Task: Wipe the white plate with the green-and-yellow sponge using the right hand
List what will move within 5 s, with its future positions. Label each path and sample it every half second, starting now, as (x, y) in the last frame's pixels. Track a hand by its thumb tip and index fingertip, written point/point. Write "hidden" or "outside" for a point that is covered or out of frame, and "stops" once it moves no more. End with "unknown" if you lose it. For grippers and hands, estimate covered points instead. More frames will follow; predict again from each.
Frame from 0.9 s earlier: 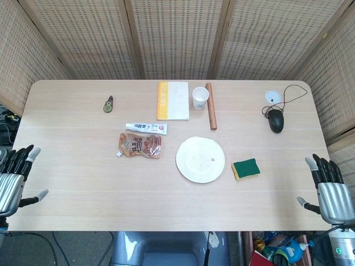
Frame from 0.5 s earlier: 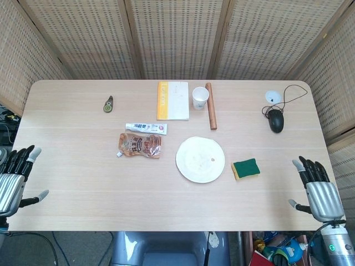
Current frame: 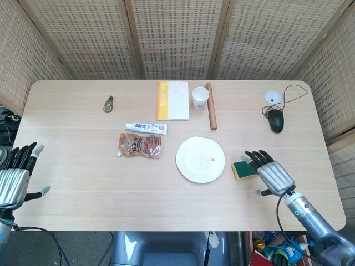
green-and-yellow sponge: (245, 169) (245, 169) (245, 170) (245, 170) (237, 166) (208, 158) (203, 156) (207, 159) (209, 162) (209, 163) (202, 159)
right robot hand: (256, 192)/(242, 157) (253, 187)/(236, 158) (250, 182)/(234, 160) (248, 180)/(234, 161) (237, 175)/(229, 156) (206, 165)/(200, 146) (200, 163)/(196, 144) (204, 165)/(200, 146) (206, 167)/(202, 149) (205, 168)/(201, 150) (199, 165)/(195, 146)

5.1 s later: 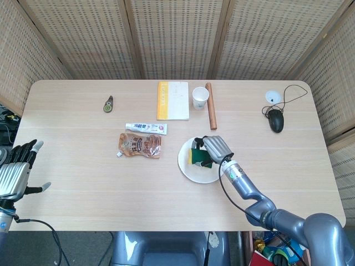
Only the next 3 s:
green-and-yellow sponge: (200, 158) (204, 158) (205, 161) (206, 161) (204, 158) (234, 155) (244, 166)
right robot hand: (197, 164)/(194, 145) (200, 164)/(197, 146) (202, 166)/(199, 148) (202, 166)/(200, 149) (199, 164)/(196, 146) (231, 162)/(227, 143) (245, 173)/(235, 146)

